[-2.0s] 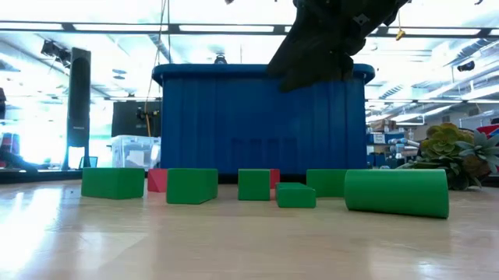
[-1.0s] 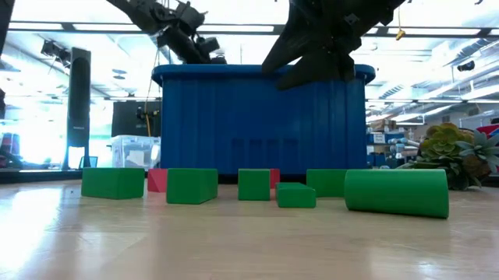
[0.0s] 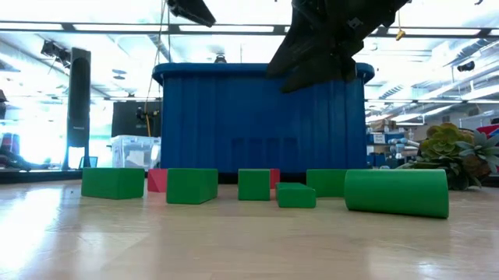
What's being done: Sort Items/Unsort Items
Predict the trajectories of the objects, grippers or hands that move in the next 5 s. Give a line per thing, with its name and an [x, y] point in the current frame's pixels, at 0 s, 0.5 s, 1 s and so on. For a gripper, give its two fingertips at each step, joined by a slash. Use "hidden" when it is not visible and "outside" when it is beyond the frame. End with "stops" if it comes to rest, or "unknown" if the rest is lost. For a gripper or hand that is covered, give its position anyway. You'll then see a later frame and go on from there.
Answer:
red wedge-shaped block: [159, 180] [159, 180] [159, 180] [159, 177] [158, 161] [158, 146] hidden hidden hidden hidden hidden
left gripper: [210, 26]/[215, 22] [184, 42]/[187, 38] [164, 70]/[160, 68] [167, 135]/[137, 135] [165, 138]/[141, 140] [162, 141]/[144, 144] [183, 110]/[174, 111] [220, 57]/[222, 54] [218, 79]/[225, 76] [214, 48]/[226, 44] outside
right gripper: [282, 91]/[267, 75] [281, 91]/[268, 76] [280, 90]/[268, 76] [280, 90]/[268, 76] [281, 90]/[269, 76] [283, 90]/[269, 75] [282, 90]/[268, 74] [281, 89]/[266, 73] [280, 87]/[265, 73] [279, 87]/[267, 73] [308, 105]/[299, 93]

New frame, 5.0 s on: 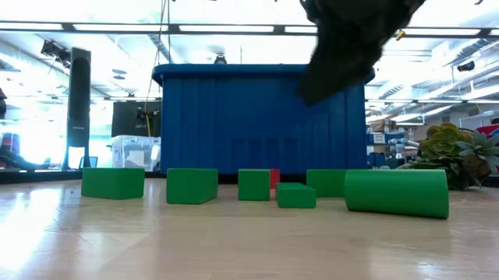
small red block: hidden hidden [383, 173] hidden hidden [353, 121] hidden hidden hidden hidden hidden
left gripper: outside [207, 23]/[211, 6] [207, 19]/[209, 16] [208, 18]/[211, 13] [208, 18]/[211, 13] [209, 16]/[211, 12] outside outside outside outside outside
right gripper: [308, 105]/[299, 93] [366, 140]/[348, 141] [391, 171]/[370, 173] [388, 183]/[376, 184] [382, 170]/[373, 172] [352, 119]/[340, 124] outside outside outside outside outside

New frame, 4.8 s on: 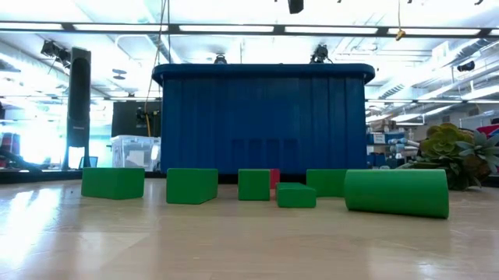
left gripper: outside outside outside outside [225, 37]/[230, 33] [214, 79]/[224, 76] [214, 61]/[225, 57] [213, 30]/[219, 22] [212, 13]/[216, 3] [213, 7]/[217, 1] [214, 7]/[217, 2]
right gripper: outside outside outside outside outside [298, 25]/[289, 12] [298, 26]/[290, 13] [312, 31]/[309, 15] [336, 68]/[335, 54] [364, 148]/[361, 143] [353, 177]/[349, 175]

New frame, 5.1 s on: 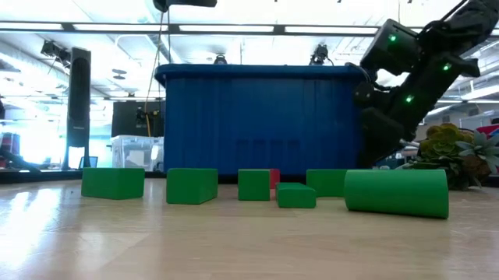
long red rectangular block: hidden hidden hidden hidden hidden hidden [354, 150] [336, 88] hidden hidden hidden
left gripper: [214, 7]/[217, 2] [214, 8]/[216, 3] [218, 11]/[222, 2] [223, 15]/[228, 2] [224, 14]/[227, 9] [225, 12]/[228, 6] [227, 9]/[229, 5] [228, 2]/[231, 0] outside outside outside
right gripper: [349, 180]/[345, 179] [366, 160]/[363, 158] [367, 161]/[368, 161] [367, 161]/[372, 164] [365, 166]/[370, 170] [370, 178]/[375, 181] [362, 148]/[365, 150] [350, 80]/[345, 83] outside outside outside

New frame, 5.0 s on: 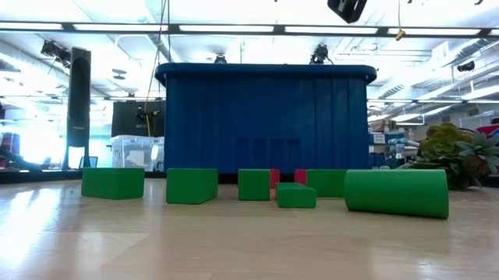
long red rectangular block: hidden [273, 0] [245, 5] [228, 27] [216, 53] hidden hidden hidden hidden hidden hidden
left gripper: outside outside outside [228, 25]/[234, 19] [213, 59]/[220, 55] [205, 81]/[216, 77] [203, 83]/[218, 78] outside outside [192, 10]/[194, 5] [191, 33]/[194, 13]

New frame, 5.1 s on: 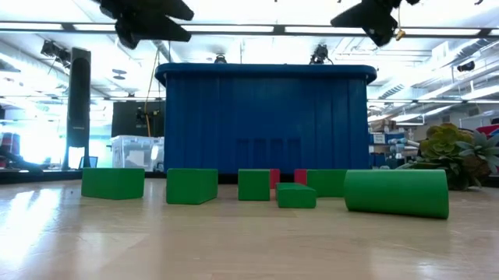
red cube block: [305, 180] [305, 180] [305, 180] [305, 180] [305, 180] [304, 177] [303, 174] [302, 172] [273, 65] [246, 2] hidden
left gripper: [190, 38]/[193, 16] [190, 46]/[193, 25] [191, 47]/[195, 26] [191, 47]/[195, 26] [192, 46]/[196, 25] [194, 41]/[198, 18] [195, 37]/[200, 12] [197, 32]/[203, 5] [196, 34]/[203, 9] stops
right gripper: [333, 26]/[331, 22] [324, 33]/[321, 29] [318, 76]/[313, 70] [328, 79]/[322, 71] [343, 117]/[338, 112] [331, 135]/[329, 132] [318, 152]/[320, 152] [306, 170]/[311, 173] [276, 64]/[272, 67] [252, 12]/[253, 12] [257, 50]/[246, 42]

